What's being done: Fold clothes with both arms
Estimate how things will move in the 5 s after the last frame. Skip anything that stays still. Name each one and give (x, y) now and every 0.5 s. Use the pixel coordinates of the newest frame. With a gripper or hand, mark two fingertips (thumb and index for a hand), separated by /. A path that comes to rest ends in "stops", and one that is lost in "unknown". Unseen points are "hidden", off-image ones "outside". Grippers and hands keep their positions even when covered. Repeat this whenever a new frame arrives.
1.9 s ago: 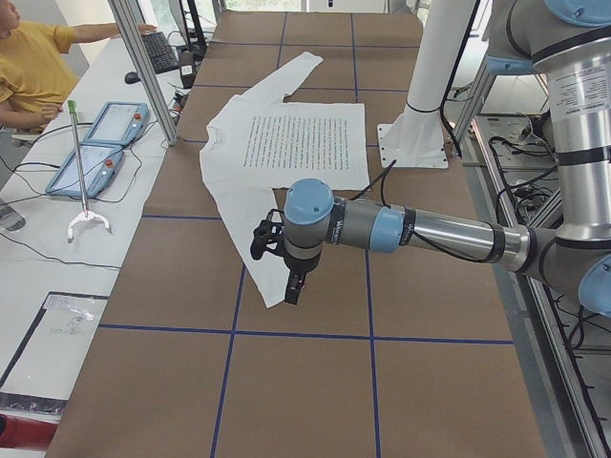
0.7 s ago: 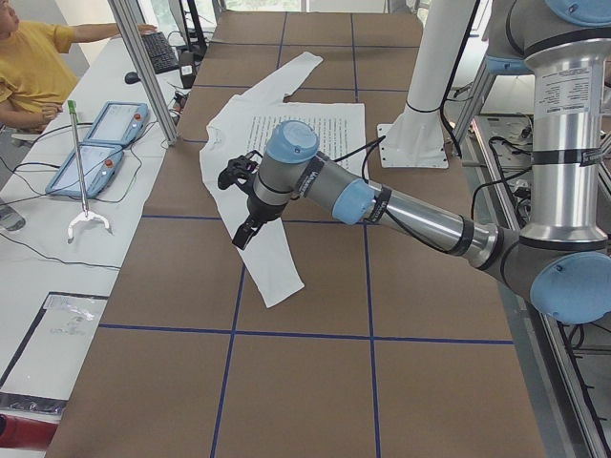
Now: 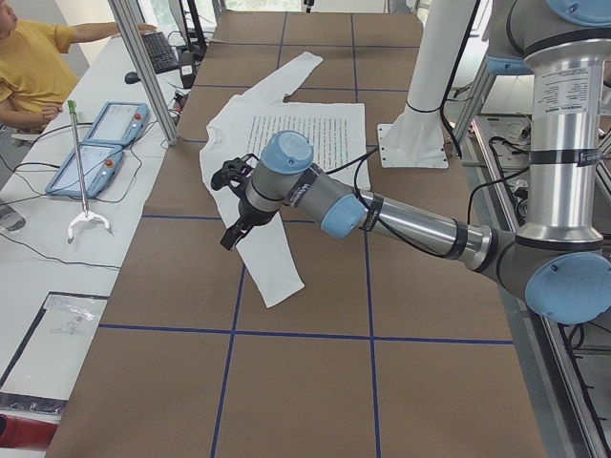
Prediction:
hand on the left: (55, 108)/(60, 112) (55, 108)/(60, 112) (55, 108)/(60, 112) (55, 108)/(60, 112) (55, 108)/(60, 112) (55, 108)/(60, 112) (60, 104)/(66, 108) (80, 91)/(87, 93) (99, 77)/(108, 79) (105, 73)/(115, 76) (106, 74)/(115, 79)
hand on the right: (146, 32)/(156, 28) (146, 32)/(156, 28) (146, 32)/(156, 28) (145, 33)/(154, 29) (134, 35)/(142, 31) (123, 38)/(130, 34) (114, 43)/(121, 39) (111, 54)/(118, 53) (109, 65)/(116, 66) (108, 70)/(115, 72) (107, 71)/(115, 75)
robot's left gripper: (230, 247)/(253, 225) (232, 245)/(256, 223) (236, 247)/(260, 225) (239, 250)/(262, 227) (239, 252)/(262, 229) (239, 254)/(262, 230) (239, 255)/(263, 231) (243, 258)/(266, 235) (245, 260)/(268, 236) stops
robot's right gripper: (306, 19)/(305, 11) (305, 43)/(304, 35) (307, 51)/(307, 44) (304, 56)/(303, 50) (303, 57)/(302, 52) (304, 57)/(303, 52) (305, 57)/(304, 52) (305, 56)/(304, 55) (302, 48)/(302, 48) (289, 33)/(289, 33) (269, 29)/(269, 29)

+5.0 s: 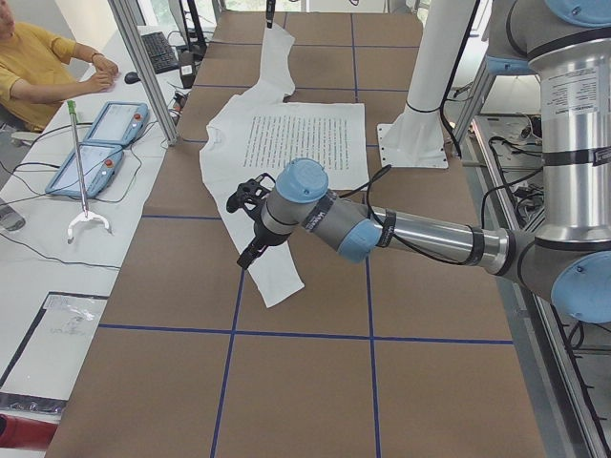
robot's left gripper: (245, 264)/(268, 240) (245, 268)/(268, 243) (246, 273)/(268, 248) (246, 276)/(268, 251) (247, 278)/(268, 252) (245, 278)/(266, 252) (226, 245)/(248, 221) (240, 247)/(261, 225) (260, 268)/(278, 247) (285, 291)/(305, 273) (292, 294)/(311, 277)
robot's right gripper: (268, 30)/(268, 29) (248, 50)/(248, 50) (241, 103)/(241, 103) (245, 131)/(245, 131) (240, 138)/(243, 133) (228, 127)/(236, 115) (221, 95)/(227, 83) (231, 60)/(233, 50) (253, 34)/(253, 25) (265, 28)/(264, 20) (267, 28)/(266, 20)

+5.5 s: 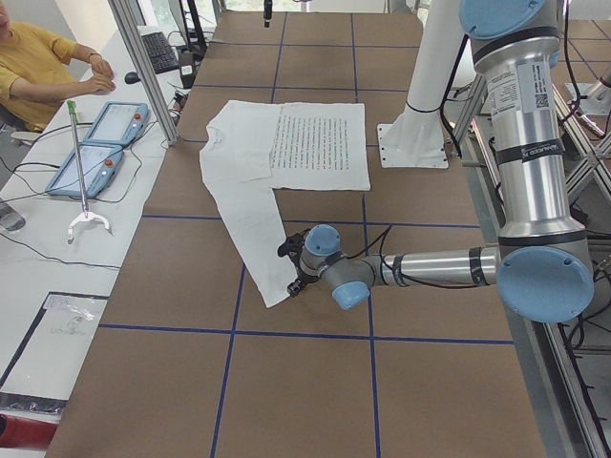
white long-sleeved shirt: (273, 168) (273, 168) (273, 167) (273, 166) (274, 157) (277, 153) (280, 150) (282, 146) stops
robot's left gripper: (295, 293)/(310, 280) (295, 292)/(308, 281) (301, 286)/(301, 286) (291, 264)/(291, 264) (237, 208)/(237, 208) (215, 136)/(215, 136) (243, 99)/(243, 98) (258, 82)/(258, 82) (279, 90)/(279, 89) (286, 97)/(294, 86) (263, 111)/(278, 98)

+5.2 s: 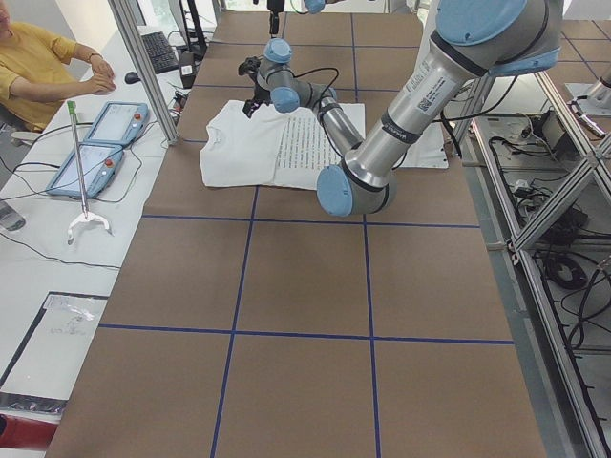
robot's left gripper: (251, 116)/(268, 105) (238, 124)/(261, 116) (243, 122)/(266, 115) (244, 124)/(266, 116) (244, 126)/(266, 118) (244, 127)/(266, 118) (245, 130)/(267, 121) (256, 139)/(274, 124) (299, 144)/(311, 125) (344, 153)/(349, 133) (365, 177)/(366, 157)
robot's right gripper: (274, 43)/(272, 35) (272, 73)/(273, 64) (269, 105)/(271, 93) (277, 120)/(277, 106) (283, 122)/(281, 107) (280, 114)/(278, 98) (280, 95)/(277, 79) (288, 74)/(287, 62) (310, 61)/(312, 54) (336, 73)/(338, 66) (351, 83)/(353, 76)

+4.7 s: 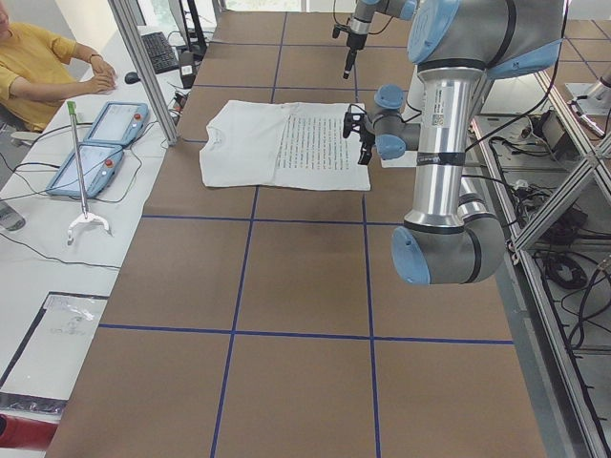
robot's left gripper: (359, 164)/(361, 143) (366, 184)/(367, 164) (367, 186)/(367, 170) (367, 191)/(367, 175) (367, 190)/(367, 179) (367, 188)/(367, 183) (367, 185)/(367, 185) (365, 173)/(365, 173) (361, 167)/(361, 167) stops
robot's right gripper: (345, 79)/(347, 72) (354, 84)/(356, 78) (355, 85)/(357, 78) (355, 85)/(357, 79) (356, 85)/(357, 79) (356, 86)/(357, 79) (356, 87)/(358, 80) (356, 92)/(357, 86) (358, 98)/(358, 94) (357, 101)/(358, 97) (359, 105)/(360, 101)

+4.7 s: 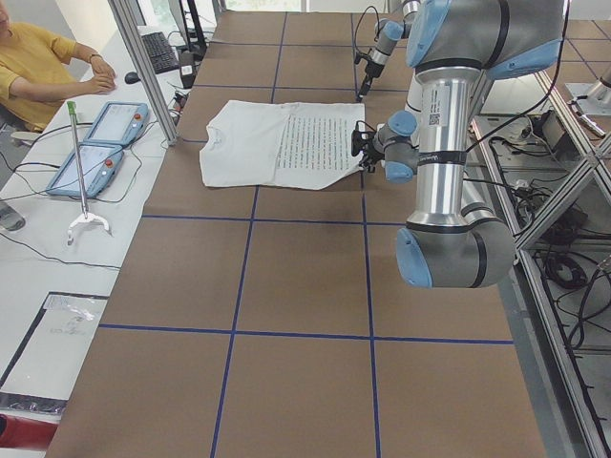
robot's left gripper: (360, 165)/(360, 165) (360, 165)/(360, 165) (360, 165)/(360, 165) (360, 164)/(360, 164) (362, 156)/(362, 156) (378, 121)/(378, 120) (353, 108)/(353, 108) (296, 111)/(296, 111) (257, 130)/(257, 130) (232, 162)/(232, 162) (229, 173)/(229, 173)
robot's right gripper: (358, 102)/(359, 98) (359, 108)/(360, 104) (359, 109)/(360, 105) (360, 107)/(360, 106) (362, 100)/(362, 100) (370, 65)/(370, 65) (345, 52)/(346, 51) (305, 48)/(305, 47) (275, 62)/(275, 62) (252, 83)/(252, 83) (247, 88)/(247, 88)

